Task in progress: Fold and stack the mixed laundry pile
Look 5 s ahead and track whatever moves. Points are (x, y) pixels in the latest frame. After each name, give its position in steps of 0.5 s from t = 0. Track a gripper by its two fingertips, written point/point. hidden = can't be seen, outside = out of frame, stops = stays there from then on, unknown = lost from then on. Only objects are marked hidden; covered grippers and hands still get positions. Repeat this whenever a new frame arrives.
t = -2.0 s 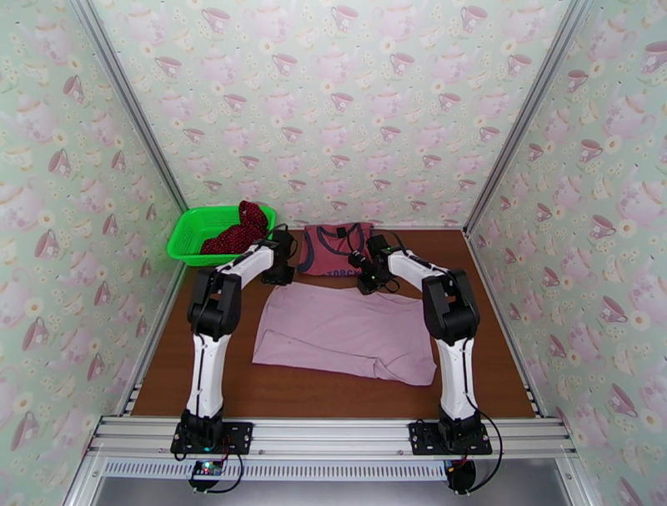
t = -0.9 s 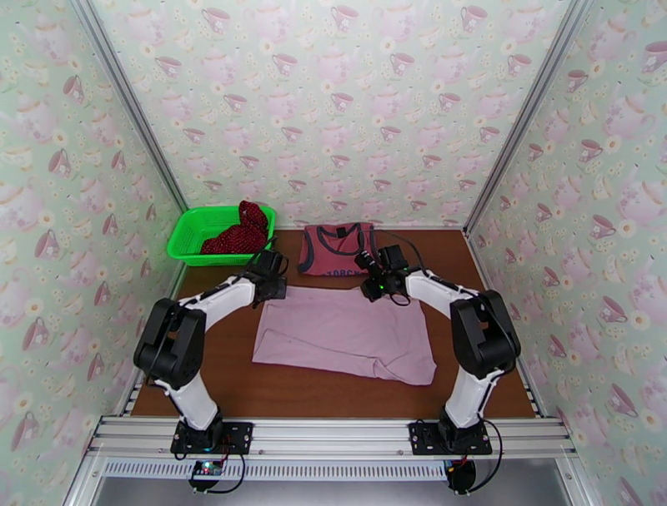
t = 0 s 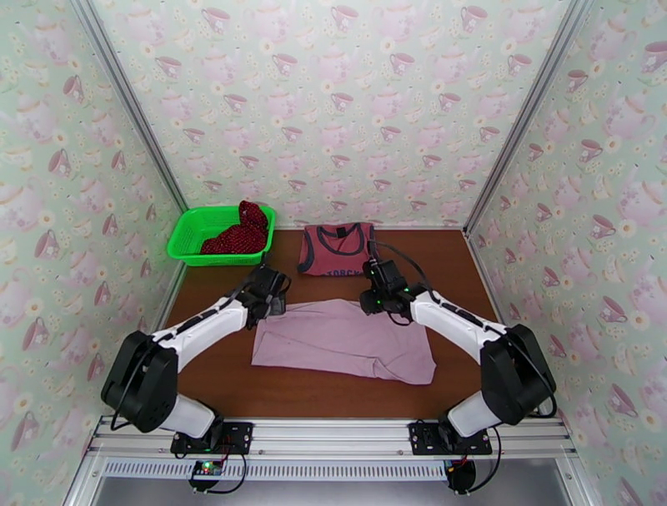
light pink shirt: (346, 340) (346, 341) (346, 341) (347, 341) (353, 335) (371, 315) stops
left gripper: (273, 315)/(276, 314) (277, 319)/(280, 319) (273, 325)/(276, 325) (269, 324)/(270, 321) (273, 317)/(270, 308) (282, 324)/(280, 317) (288, 318)/(288, 315) stops
right gripper: (367, 311)/(370, 313) (367, 323)/(370, 325) (372, 324)/(375, 325) (384, 315)/(386, 316) (398, 298)/(400, 299) (390, 283)/(393, 285) (330, 331)/(336, 336) (313, 343)/(318, 347) (295, 355)/(300, 357) (281, 365)/(285, 366) (280, 369)/(283, 371)

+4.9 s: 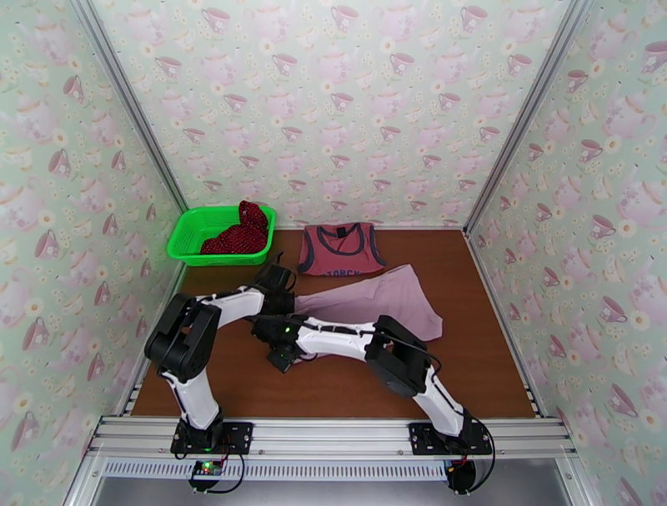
light pink shirt: (369, 317) (363, 322) (371, 322) (371, 321) (371, 321) (371, 321) (372, 323) (373, 325) (374, 325) (370, 323) (355, 327)
left gripper: (287, 314)/(287, 312) (288, 321)/(288, 319) (337, 295)/(338, 293) (355, 299)/(356, 297) (356, 291)/(353, 285) (325, 310)/(327, 307) (328, 320)/(331, 317) (340, 326)/(344, 321) (344, 336)/(347, 332) (334, 342)/(336, 340) (318, 307)/(320, 306)
right gripper: (280, 368)/(283, 369) (279, 377)/(283, 379) (334, 364)/(336, 365) (356, 363)/(359, 364) (369, 351)/(373, 355) (343, 349)/(346, 351) (346, 333)/(349, 335) (359, 313)/(361, 315) (365, 300)/(368, 302) (361, 303)/(364, 304) (356, 317)/(358, 319)

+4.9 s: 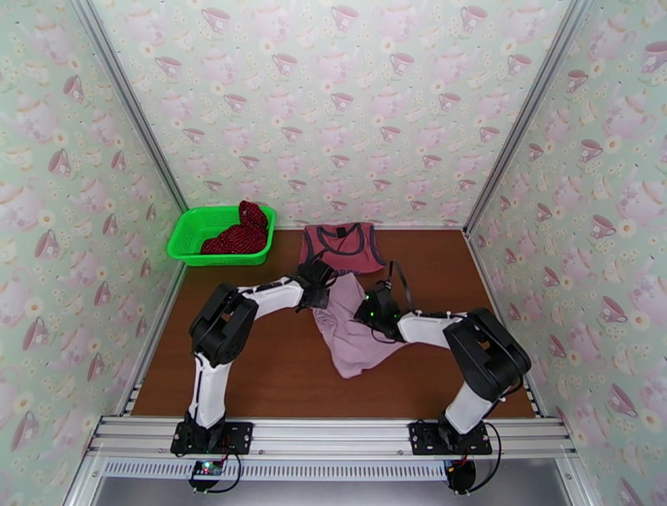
light pink shirt: (355, 327) (352, 328) (352, 328) (351, 327) (344, 333) (339, 337) (339, 337) (339, 337) (339, 337) (338, 330) (336, 317)
left gripper: (319, 307)/(321, 306) (315, 308)/(317, 307) (332, 332)/(339, 325) (335, 372)/(337, 371) (316, 377)/(318, 376) (310, 365)/(313, 364) (304, 376)/(295, 330) (295, 406)/(299, 367) (292, 397)/(298, 375) (294, 369)/(295, 365) (294, 337)/(294, 334)
right gripper: (356, 318)/(359, 320) (354, 313)/(357, 318) (356, 285)/(360, 290) (353, 298)/(355, 299) (360, 296)/(362, 297) (364, 301)/(366, 302) (375, 337)/(381, 297) (382, 380)/(377, 344) (384, 388)/(377, 367) (378, 366)/(377, 363) (373, 338)/(373, 335)

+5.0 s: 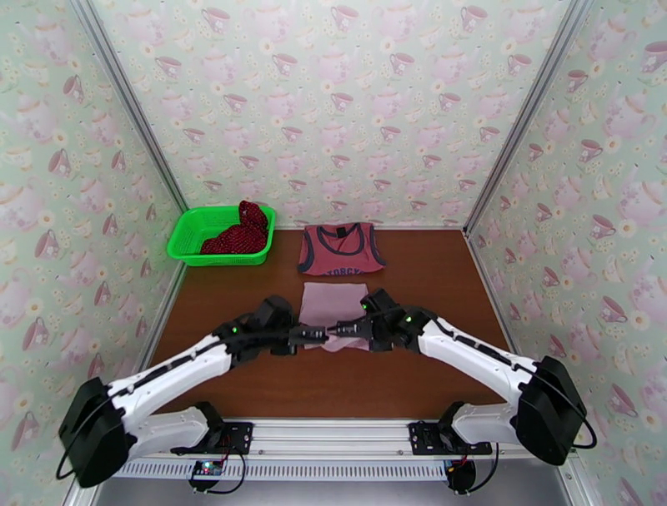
light pink shirt: (336, 317) (338, 306) (338, 302) (338, 302) (338, 302) (338, 302) (340, 301) (342, 299) (340, 296) (341, 256) (340, 244)
left gripper: (294, 337)/(294, 334) (303, 292)/(303, 288) (303, 292)/(303, 288) (304, 292)/(300, 284) (307, 290)/(302, 271) (309, 311)/(303, 290) (314, 311)/(310, 293) (320, 306)/(318, 300) (313, 299)/(312, 296) (314, 262)/(314, 259) (315, 246)/(315, 243)
right gripper: (373, 338)/(373, 335) (368, 302)/(368, 299) (362, 289)/(362, 286) (360, 289)/(361, 281) (366, 287)/(369, 272) (363, 297)/(368, 281) (360, 298)/(364, 284) (359, 297)/(360, 292) (360, 292)/(360, 289) (361, 252)/(361, 249) (357, 242)/(357, 239)

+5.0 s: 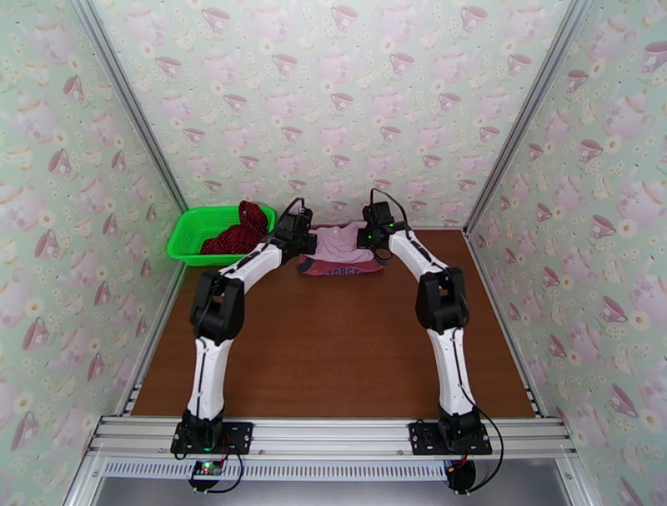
left gripper: (315, 246)/(315, 243) (326, 252)/(325, 247) (309, 216)/(308, 207) (323, 230)/(310, 220) (326, 250)/(324, 245) (308, 245)/(307, 239) (298, 233)/(294, 223) (262, 229)/(253, 219) (260, 231)/(255, 225) (249, 214)/(247, 211) (232, 181)/(231, 178)
right gripper: (357, 242)/(357, 238) (355, 247)/(356, 242) (370, 225)/(372, 213) (378, 261)/(379, 251) (384, 295)/(385, 289) (384, 298)/(385, 292) (387, 297)/(388, 291) (385, 301)/(386, 294) (384, 305)/(386, 298) (377, 307)/(378, 301) (362, 308)/(362, 301)

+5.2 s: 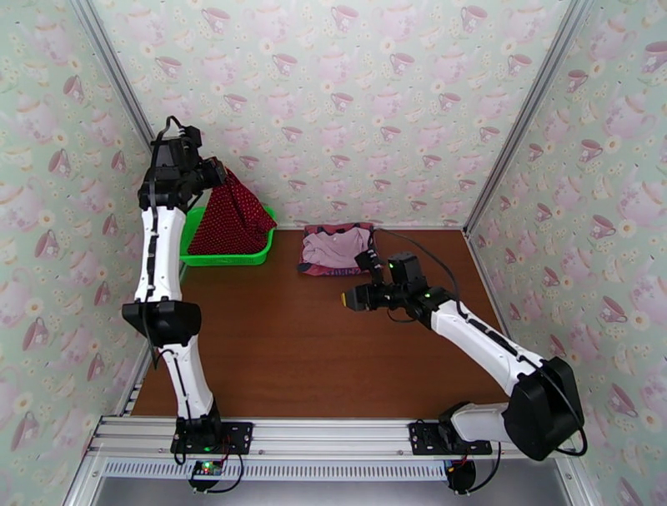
red polka-dot garment: (230, 219) (225, 206) (239, 250) (271, 259) (282, 277) (289, 297) (296, 308) (306, 312) (318, 317) (329, 321) (329, 321)
left gripper: (225, 172)/(224, 168) (212, 148)/(210, 143) (216, 143)/(214, 137) (262, 192)/(261, 188) (274, 223)/(273, 219) (278, 250)/(277, 246) (279, 266)/(279, 262) (292, 284)/(292, 279) (308, 305)/(307, 298) (324, 326)/(322, 318) (331, 338)/(326, 325)
right gripper: (343, 303)/(343, 296) (324, 293)/(339, 275) (314, 244)/(333, 219) (301, 268)/(319, 246) (298, 288)/(310, 267) (297, 307)/(303, 286) (306, 306)/(307, 297) (320, 301)/(320, 296) (334, 298)/(334, 293) (347, 295)/(347, 290) (346, 298)/(346, 293)

